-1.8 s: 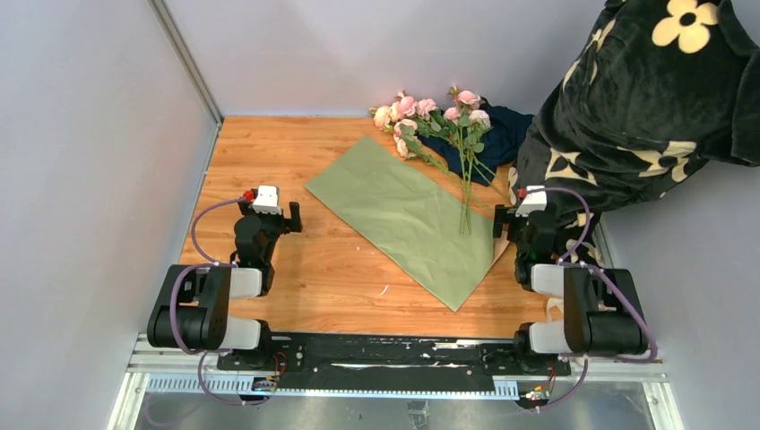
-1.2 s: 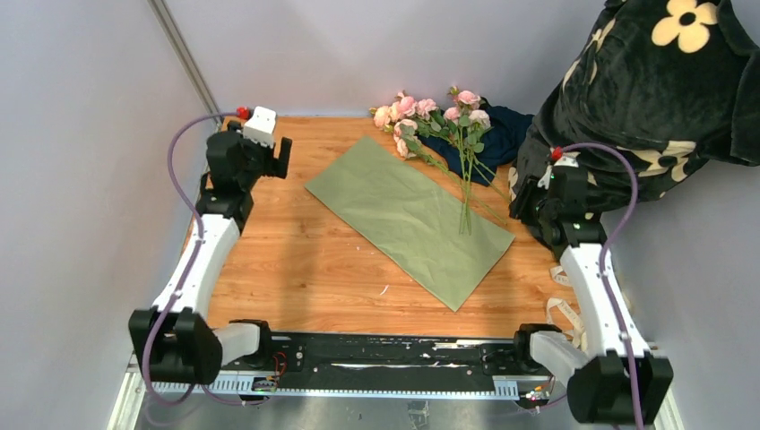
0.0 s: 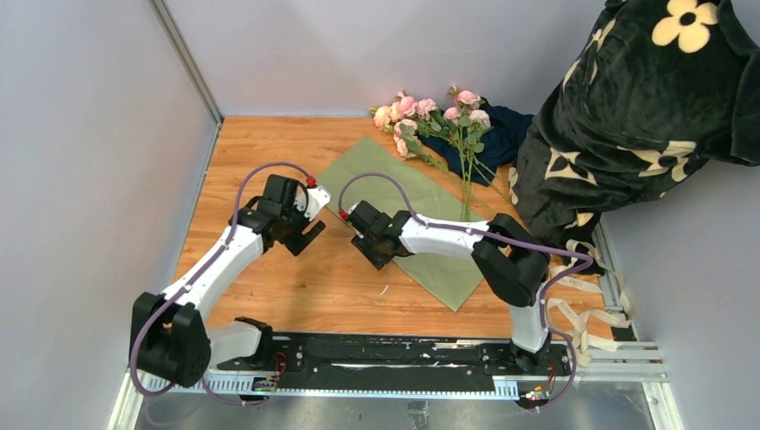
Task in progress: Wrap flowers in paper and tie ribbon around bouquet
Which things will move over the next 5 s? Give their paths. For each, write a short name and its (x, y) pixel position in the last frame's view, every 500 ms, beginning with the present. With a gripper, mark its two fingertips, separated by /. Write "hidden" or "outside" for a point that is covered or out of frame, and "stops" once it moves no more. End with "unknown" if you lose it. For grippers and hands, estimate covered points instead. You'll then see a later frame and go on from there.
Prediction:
green and peach wrapping paper: (410, 223) (416, 219) (343, 217) (323, 214) (322, 212) (321, 210) (321, 209) (320, 209) (319, 207) (319, 207) (331, 203)
robot's left gripper: (281, 220)/(302, 242) (276, 224)/(299, 247) (247, 200)/(275, 220) (281, 230)/(299, 259) (316, 243)/(328, 272) (316, 238)/(326, 271) (322, 243)/(333, 276) (322, 248)/(325, 255) (310, 228)/(310, 228) (308, 227)/(308, 227) (231, 170)/(231, 170)
robot's right gripper: (379, 261)/(388, 251) (390, 244)/(390, 244) (275, 211)/(288, 211) (356, 224)/(376, 222) (359, 272)/(363, 273) (346, 259)/(346, 259) (340, 251)/(340, 251) (338, 243)/(338, 243) (359, 261)/(368, 245) (344, 297)/(335, 270) (351, 269)/(351, 269)

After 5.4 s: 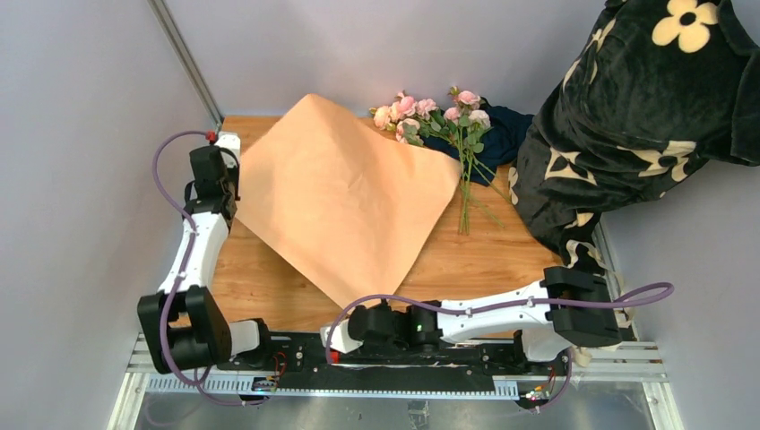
green and peach wrapping paper: (344, 200) (347, 208) (332, 215) (330, 220) stops
pale pink rose stem: (471, 157) (471, 157) (471, 157) (471, 157) (473, 158) (491, 119) (510, 79) (465, 95) (360, 162) (329, 183) (329, 183)
robot's left gripper: (220, 184)/(220, 184) (222, 207)/(222, 207) (214, 214)/(228, 214) (187, 178)/(226, 184) (214, 190)/(249, 201) (217, 193)/(252, 204) (218, 194)/(253, 206) (221, 203)/(256, 217) (222, 213)/(257, 228) stops
robot's right gripper: (365, 310)/(365, 310) (367, 313)/(367, 312) (422, 192)/(433, 187) (466, 179)/(473, 179) (469, 178)/(473, 178) (474, 181)/(476, 181) (511, 136)/(511, 136) (381, 130)/(381, 130) (323, 200)/(339, 199) (418, 156)/(436, 150) (457, 183)/(465, 175)

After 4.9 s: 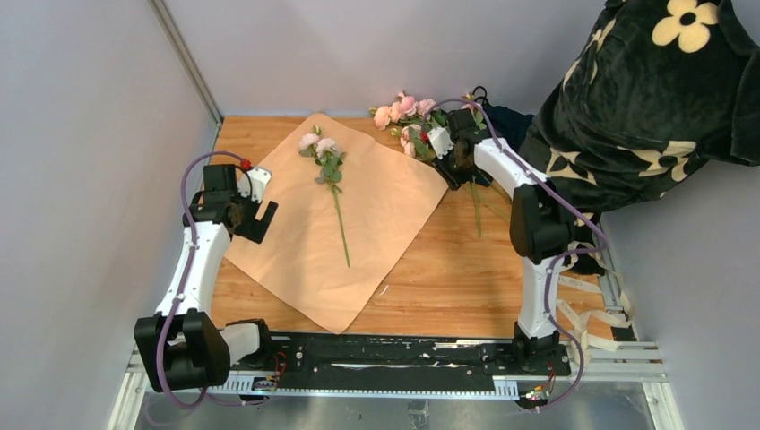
peach rose stem: (445, 167) (445, 167) (461, 122) (424, 86) (326, 104) (314, 118) (302, 163) (302, 186) stops
pink rose stem: (470, 153) (470, 153) (470, 153) (470, 153) (470, 153) (470, 153) (470, 153) (471, 153) (474, 152) (476, 140) (369, 142)
robot's left gripper: (226, 217)/(259, 231) (227, 220)/(259, 233) (229, 219)/(262, 233) (264, 185)/(292, 205) (295, 174)/(318, 198) (314, 189)/(314, 189) (320, 211)/(320, 211) (306, 226)/(329, 217) (296, 217)/(324, 214) (264, 207)/(297, 221) (244, 220)/(278, 235)
robot's right gripper: (452, 188)/(460, 180) (465, 186)/(467, 184) (481, 155)/(481, 155) (400, 128)/(400, 128) (305, 156)/(305, 156) (295, 159)/(307, 152) (413, 174)/(437, 168) (467, 179)/(483, 178) (475, 183)/(481, 183) (492, 160)/(492, 160) (383, 160)/(383, 160)

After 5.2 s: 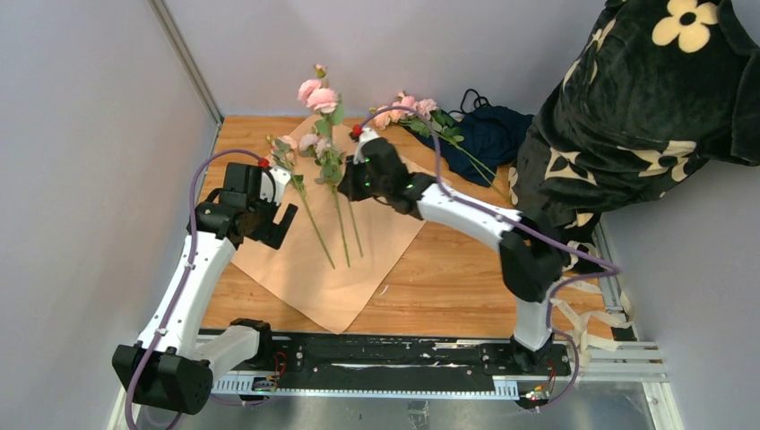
pink rose stem: (334, 143) (313, 172) (306, 179) stops
peach rose stem: (427, 135) (427, 135) (427, 135) (427, 135) (430, 134) (439, 125) (468, 91) (449, 98) (394, 155) (374, 181) (367, 151)
pink rose stem: (438, 129) (438, 129) (438, 129) (438, 129) (440, 128) (444, 120) (433, 135) (423, 154) stops
robot's left gripper: (243, 220)/(277, 236) (243, 220)/(278, 235) (242, 222)/(276, 237) (245, 227)/(277, 243) (242, 227)/(275, 243) (242, 226)/(275, 242) (242, 223)/(275, 239) (249, 198)/(283, 213) (331, 181)/(357, 187) (375, 217)/(400, 212) (395, 204)/(395, 204)
robot's right gripper: (341, 186)/(341, 186) (315, 204)/(325, 202) (444, 149)/(452, 147) (489, 169)/(494, 167) (489, 171)/(494, 168) (494, 160)/(494, 160) (516, 124)/(516, 123) (499, 104)/(499, 104) (425, 205)/(425, 205) (396, 233)/(396, 233) (389, 228)/(399, 227)

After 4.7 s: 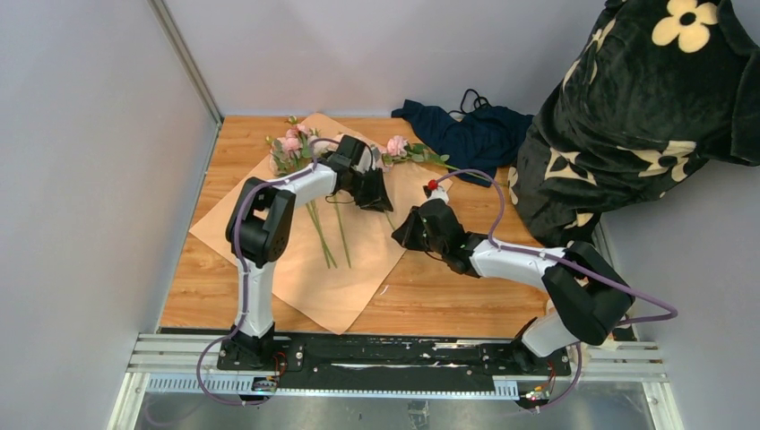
peach rose stem: (370, 182) (365, 131) (325, 174) (326, 180) (328, 185) stops
pink rose stem: (425, 157) (425, 154) (425, 154) (431, 140) (438, 126) (411, 135) (320, 190) (309, 200) stops
robot's left gripper: (387, 210)/(393, 209) (383, 182)/(383, 182) (342, 212)/(342, 212) (319, 209)/(348, 201) (274, 180)/(306, 178) (243, 195)/(275, 201) (234, 205)/(266, 214) (218, 210)/(250, 221) (183, 239)/(218, 249) (188, 244)/(221, 253) (191, 244)/(224, 251)
robot's right gripper: (394, 234)/(394, 234) (401, 188)/(416, 182) (419, 152)/(431, 142) (427, 162)/(437, 149) (440, 155)/(440, 155) (416, 96)/(416, 96) (310, 170)/(318, 171) (383, 163)/(408, 158) (440, 194)/(456, 202) (429, 179)/(440, 189) (421, 179)/(423, 181)

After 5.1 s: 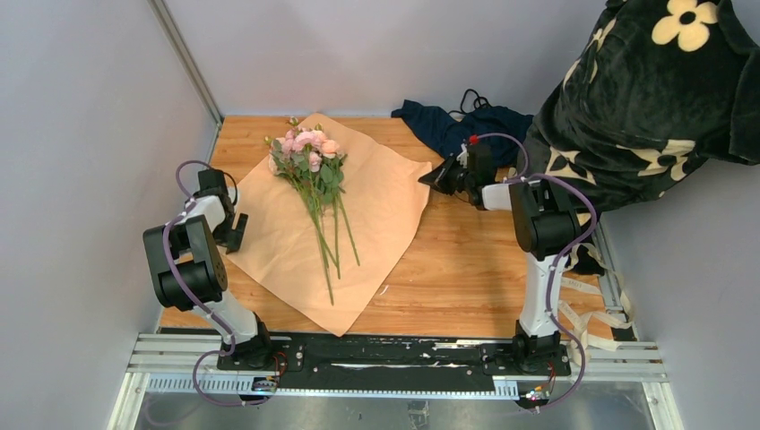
green and peach wrapping paper: (324, 221) (358, 225) (375, 227) stops
pale pink rose stem: (332, 185) (371, 192) (385, 195) stops
peach rose stem: (299, 192) (338, 195) (352, 196) (351, 196) (350, 196) (342, 194) (333, 192) (328, 191) (329, 191) (336, 190) (351, 186)
pink rose stem: (306, 179) (346, 184) (360, 185) (360, 185) (359, 185) (359, 187) (359, 189) (360, 190) (365, 191) (367, 189) (369, 182)
peach rose stem: (329, 189) (369, 196) (384, 198) stops
pink rose stem: (309, 201) (348, 203) (362, 204) (362, 204) (359, 205) (353, 193) (347, 180) (343, 173) (342, 174) (346, 175) (355, 175)
robot's left gripper: (192, 243)/(225, 251) (234, 218)/(263, 232) (241, 206)/(269, 223) (235, 214)/(265, 231) (235, 220)/(265, 236) (236, 221)/(266, 238) (236, 223)/(266, 240) (250, 220)/(278, 236) (295, 178)/(309, 184) (325, 188)/(338, 195) (347, 185)/(360, 193)
robot's right gripper: (420, 179)/(420, 179) (453, 173)/(453, 173) (486, 184)/(507, 187) (369, 228)/(386, 221) (370, 232)/(381, 227) (357, 227)/(374, 219) (370, 218)/(370, 218) (366, 198)/(370, 197) (404, 176)/(407, 176) (396, 185)/(396, 185) (381, 188)/(381, 188)

